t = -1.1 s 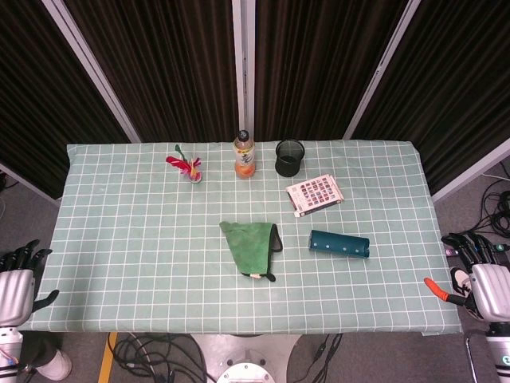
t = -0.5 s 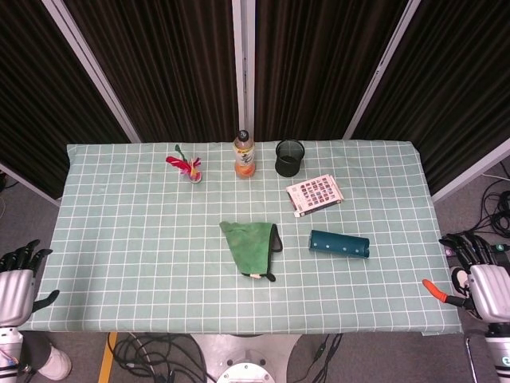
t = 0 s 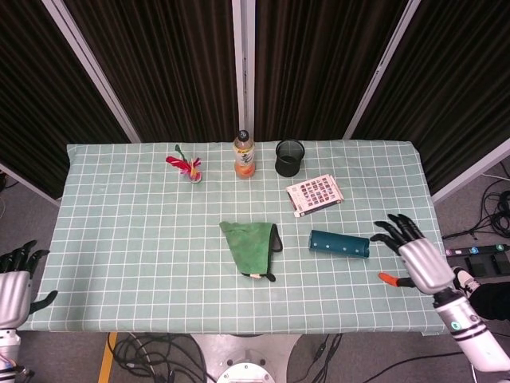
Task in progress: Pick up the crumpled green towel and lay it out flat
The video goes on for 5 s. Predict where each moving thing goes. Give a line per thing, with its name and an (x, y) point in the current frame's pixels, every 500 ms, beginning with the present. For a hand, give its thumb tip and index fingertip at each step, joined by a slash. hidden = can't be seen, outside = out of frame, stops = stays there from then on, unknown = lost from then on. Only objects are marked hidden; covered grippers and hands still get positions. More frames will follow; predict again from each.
green towel with black trim: (253, 247) (253, 247) (253, 247) (253, 247) (249, 248) (243, 238) (246, 230) (243, 211) (232, 207) (223, 207) (215, 203)
left robot hand: (57, 292)/(49, 252) (53, 292)/(44, 252) (53, 291)/(43, 251) (51, 294)/(41, 254) (51, 294)/(41, 254) (65, 281)/(56, 240) (108, 253)/(100, 214) (154, 235)/(147, 199) (187, 233)/(183, 199) (208, 234)/(203, 204) (216, 233)/(206, 203)
right robot hand: (379, 274)/(371, 239) (308, 269)/(288, 243) (278, 266)/(256, 245) (269, 271)/(244, 251) (254, 271)/(239, 259) (247, 251)/(237, 243) (242, 211)/(235, 204) (241, 188)/(235, 181) (228, 181)/(223, 173) (214, 178)/(210, 170) (202, 183)/(198, 175)

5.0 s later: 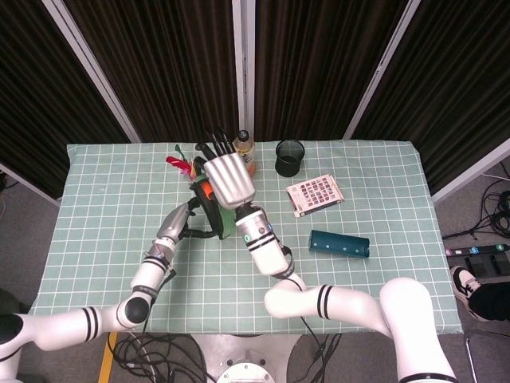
green towel with black trim: (215, 203) (220, 207) (224, 209) (226, 208) (224, 197) (217, 179) (222, 213) (222, 229) (220, 240) (222, 250) (223, 258)
left robot hand: (216, 233)/(206, 203) (213, 232)/(207, 212) (205, 229)/(201, 220) (190, 221)/(186, 216) (175, 206)/(172, 200) (163, 188)/(159, 183) (173, 234)/(169, 229) (172, 257)/(170, 251) (169, 270)/(167, 264) (171, 279)/(172, 257) (170, 281)/(173, 238)
right robot hand: (202, 183)/(198, 175) (210, 187)/(205, 178) (225, 193)/(219, 183) (242, 195)/(235, 185) (251, 187)/(243, 176) (251, 176)/(244, 164) (262, 222)/(253, 212) (262, 248)/(252, 239) (258, 268)/(249, 259) (258, 282)/(246, 258) (263, 283)/(249, 240)

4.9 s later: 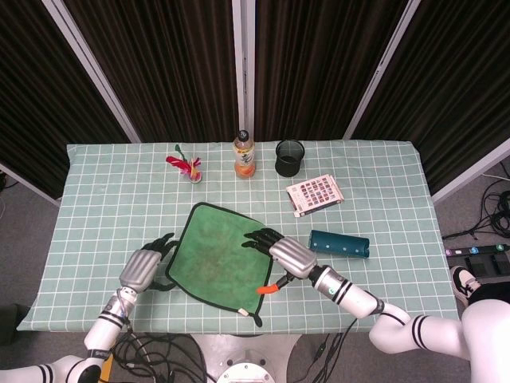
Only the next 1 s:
left robot hand: (175, 285)/(178, 243) (151, 266)/(151, 222) (100, 258)/(89, 214)
right robot hand: (257, 290)/(242, 245) (285, 255)/(274, 222) (364, 239)/(363, 204)

